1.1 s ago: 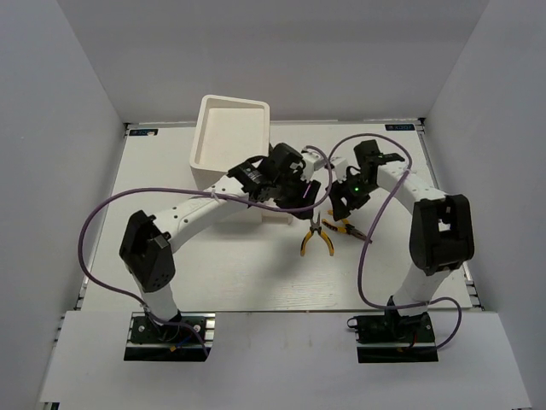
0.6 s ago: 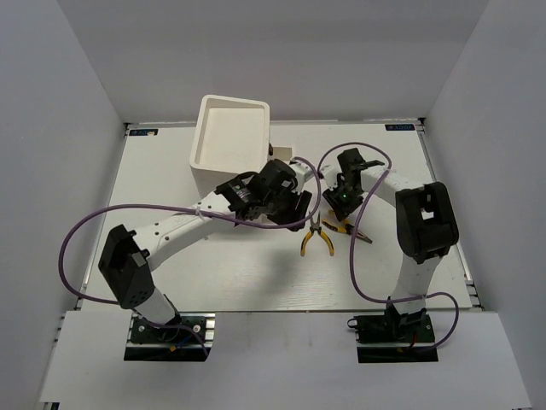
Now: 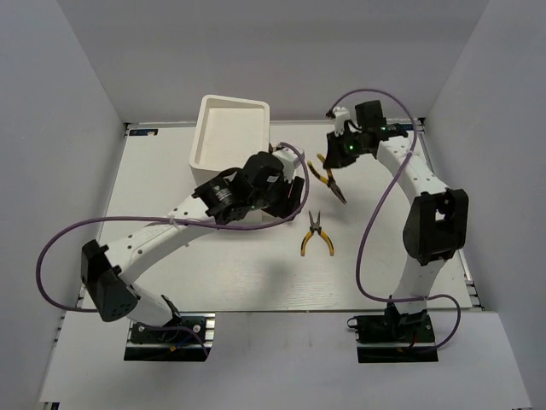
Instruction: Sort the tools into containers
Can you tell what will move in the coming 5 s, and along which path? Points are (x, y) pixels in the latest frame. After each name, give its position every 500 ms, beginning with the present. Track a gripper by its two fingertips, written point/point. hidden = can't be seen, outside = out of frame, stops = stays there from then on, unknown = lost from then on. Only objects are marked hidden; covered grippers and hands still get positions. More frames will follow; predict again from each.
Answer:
yellow and black pliers: (328, 178) (295, 152) hidden (282, 164) (279, 170) (279, 171) (279, 171) hidden (279, 171) hidden hidden
yellow-handled needle-nose pliers: (317, 235) (317, 235) (317, 235) (317, 235) (317, 235) (327, 228) (340, 220) hidden (281, 159) hidden (276, 187)
robot's left gripper: (284, 201)/(300, 209) (266, 186)/(285, 192) (276, 199)/(296, 206) (292, 224)/(305, 231) (298, 239)/(311, 249) (311, 244)/(313, 245) (303, 175)/(305, 176) (270, 166)/(271, 167) (271, 162)/(273, 164) (274, 162)/(281, 170) (202, 122)/(218, 122)
robot's right gripper: (324, 168)/(326, 167) (283, 145)/(283, 145) (275, 143)/(281, 146) (331, 143)/(331, 143) (362, 177)/(362, 177) (365, 177)/(365, 177) (366, 182)/(366, 182) (364, 184)/(364, 184) (363, 185)/(363, 185) (361, 185)/(362, 186) (334, 172)/(334, 172)

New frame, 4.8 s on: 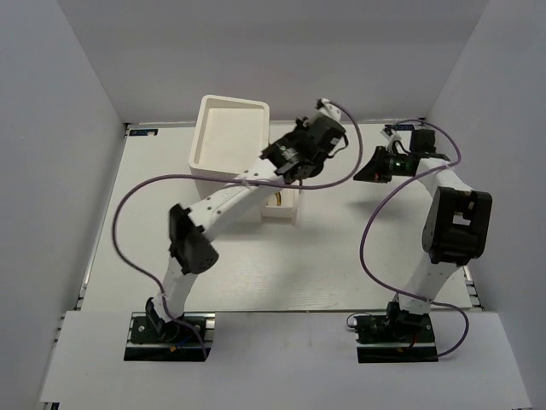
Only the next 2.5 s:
white drawer: (282, 184) (282, 184) (277, 184) (268, 184) hidden hidden
robot's left gripper: (287, 140)/(287, 140) (128, 146)/(147, 136) (179, 182)/(189, 176) (193, 180)/(202, 174) (184, 186)/(199, 177) (171, 169)/(171, 169)
robot's right gripper: (353, 178)/(353, 178) (318, 179)/(320, 179) (298, 186)/(300, 185) (275, 186)/(275, 185) (271, 188)/(272, 188) (314, 193)/(334, 182)

